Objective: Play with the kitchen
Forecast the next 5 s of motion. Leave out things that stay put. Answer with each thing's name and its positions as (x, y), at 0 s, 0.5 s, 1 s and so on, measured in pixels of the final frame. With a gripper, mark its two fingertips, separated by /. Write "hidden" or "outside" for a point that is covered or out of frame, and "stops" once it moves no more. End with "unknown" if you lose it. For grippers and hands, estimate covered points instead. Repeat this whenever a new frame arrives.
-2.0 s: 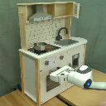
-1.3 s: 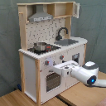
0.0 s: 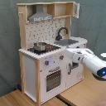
gripper: (67, 48)/(76, 48) (73, 41)/(82, 43) (77, 36)/(85, 39) (81, 31)/(88, 37) (86, 25)/(91, 33) (91, 18)/(95, 27) (96, 13)/(97, 23) (101, 11)/(100, 21) (104, 9)/(103, 20) (103, 12)/(102, 17) (100, 14)/(100, 14)

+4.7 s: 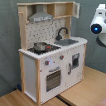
white toy microwave door: (76, 10) (76, 10) (76, 10) (76, 10) (76, 10) (76, 10) (73, 10) (71, 10) (68, 10) (66, 10) (64, 10)
gripper: (102, 15)/(102, 15) (99, 14)/(99, 14) (98, 11)/(98, 11) (94, 10)/(94, 10) (90, 10)/(90, 10) (84, 12)/(84, 12) (79, 12)/(79, 12) (73, 12)/(73, 12) (69, 12)/(69, 12) (65, 12)/(65, 12) (61, 12)/(61, 12)

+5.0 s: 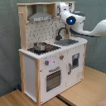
gripper: (61, 12)/(61, 12) (59, 11)/(59, 11) (58, 12)/(58, 12) (55, 18)/(55, 18) (53, 15)/(55, 25) (52, 16)/(54, 25) (50, 19)/(53, 29) (47, 25)/(49, 34) (43, 29)/(47, 38) (41, 31)/(45, 40) (40, 31)/(45, 40)

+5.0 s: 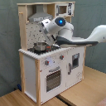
small steel pot: (40, 46) (40, 46) (40, 46) (40, 46) (40, 46) (40, 46) (40, 46) (40, 46) (40, 46) (42, 45) (47, 42)
gripper: (40, 31)/(45, 40) (41, 31)/(46, 40) (43, 31)/(48, 39) (45, 33)/(51, 40) (44, 37)/(51, 42) (43, 40)/(50, 45) (43, 43)/(50, 47) (43, 45)/(51, 49) (45, 47)/(52, 49) (49, 48)/(49, 48) (52, 44)/(52, 44)

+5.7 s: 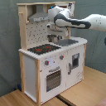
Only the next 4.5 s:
small steel pot: (53, 38) (57, 39) (60, 39) (63, 41) (65, 42) (66, 42) (67, 42) (67, 41) (68, 41) (66, 41)
gripper: (59, 39)/(59, 39) (63, 38)/(63, 38) (65, 39)/(65, 39) (67, 40)/(67, 40) (69, 41)/(69, 41) (71, 41)/(71, 41) (72, 41)/(72, 41) (73, 40)/(73, 40) (73, 42)/(73, 42) (71, 43)/(71, 43)

